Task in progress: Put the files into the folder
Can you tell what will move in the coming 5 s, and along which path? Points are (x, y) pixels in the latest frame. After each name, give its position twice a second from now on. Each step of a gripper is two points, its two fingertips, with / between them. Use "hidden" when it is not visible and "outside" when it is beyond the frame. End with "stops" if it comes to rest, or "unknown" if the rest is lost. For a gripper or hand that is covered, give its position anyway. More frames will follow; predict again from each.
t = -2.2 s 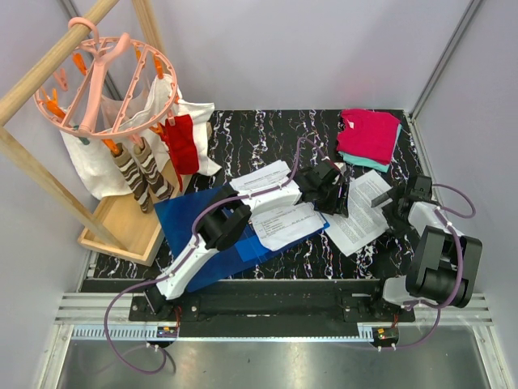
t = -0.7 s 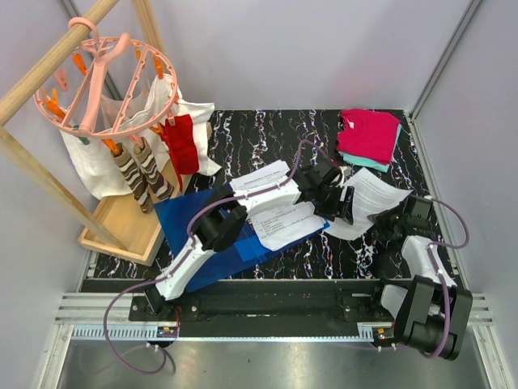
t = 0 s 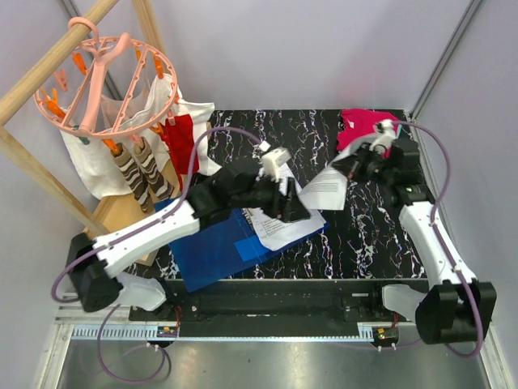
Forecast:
printed text sheet: (333, 180) (265, 176) (270, 187) (276, 198) (280, 206) stops
robot's left gripper: (294, 206)/(309, 213) (217, 187)/(238, 188) (224, 193)/(246, 194) (227, 193)/(249, 194) (228, 194)/(250, 195) (229, 194)/(250, 195) (229, 196)/(251, 197) (231, 197)/(254, 199) (230, 200)/(252, 199) stops
robot's right gripper: (333, 165)/(333, 165) (275, 169)/(275, 169) (291, 204)/(291, 204) (296, 192)/(296, 192) (297, 200)/(297, 200) (295, 198)/(295, 198) (293, 196)/(293, 196) (291, 191)/(301, 192) (300, 195)/(313, 194) (295, 203)/(310, 202) (294, 200)/(310, 199)

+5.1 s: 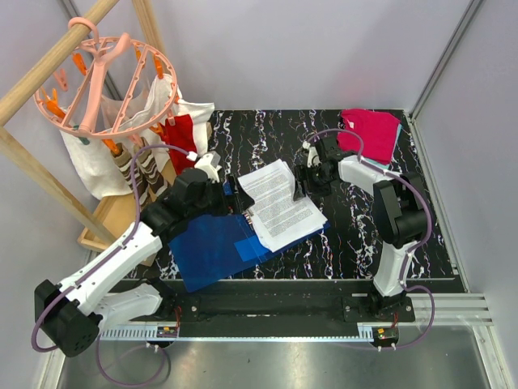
robot's left gripper: (230, 202)/(252, 200) (217, 208)/(239, 201) (222, 206)/(239, 195) (229, 202)/(242, 193) (232, 199)/(244, 191) (235, 197)/(247, 189) (243, 195)/(255, 188) (251, 205)/(264, 198) (246, 197)/(262, 190) (246, 183)/(255, 179) (246, 192)/(250, 191)
robot's right gripper: (295, 200)/(310, 198) (289, 193)/(305, 192) (292, 180)/(304, 181) (277, 199)/(277, 199) (278, 206)/(278, 206) (277, 208)/(277, 208) (276, 208)/(276, 208) (275, 208)/(275, 208) (270, 205)/(275, 207) (258, 188)/(265, 194) (242, 205)/(250, 212)

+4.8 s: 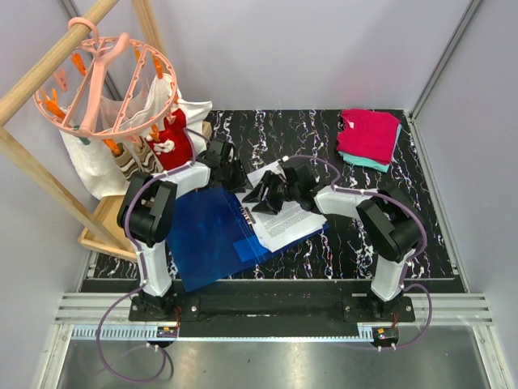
blue folder: (236, 227) (236, 225) (236, 224) (236, 224) (236, 224) (236, 224) (239, 218) (240, 216) (238, 219) (239, 223) (241, 226)
robot's left gripper: (245, 190)/(251, 187) (246, 193)/(249, 192) (246, 192)/(250, 191) (242, 187)/(253, 184) (232, 204)/(238, 202) (238, 207)/(239, 207) (243, 202)/(243, 202) (243, 201)/(243, 201) (243, 205)/(243, 205) (239, 208)/(245, 206) (232, 200)/(250, 198)
robot's right gripper: (244, 201)/(252, 209) (242, 211)/(246, 215) (245, 217)/(245, 217) (248, 222)/(248, 222) (248, 222)/(248, 222) (248, 222)/(248, 222) (253, 221)/(253, 221) (254, 223)/(254, 223) (252, 225)/(252, 225) (251, 222)/(258, 226) (262, 234)/(281, 232)

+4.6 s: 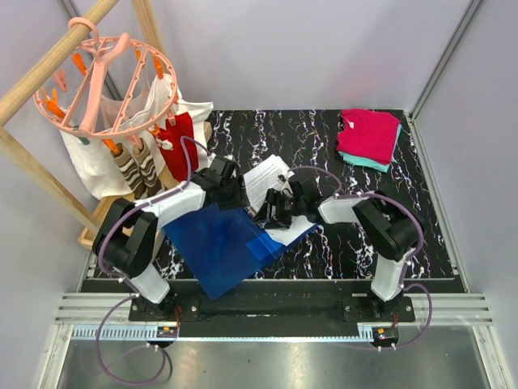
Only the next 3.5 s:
blue folder: (239, 224) (242, 226) (244, 225) (249, 214) (265, 197) (272, 183) (268, 174) (261, 166)
robot's left gripper: (237, 206)/(249, 204) (223, 194)/(240, 191) (195, 185)/(212, 179) (193, 188)/(209, 182) (175, 169)/(195, 162) (190, 186)/(209, 179) (219, 207)/(238, 204) (230, 196)/(248, 194)
robot's right gripper: (253, 222)/(264, 226) (255, 259)/(274, 247) (248, 294)/(262, 270) (252, 265)/(252, 265) (289, 234)/(289, 234) (297, 219)/(297, 219) (278, 189)/(284, 193) (309, 191)/(332, 197)

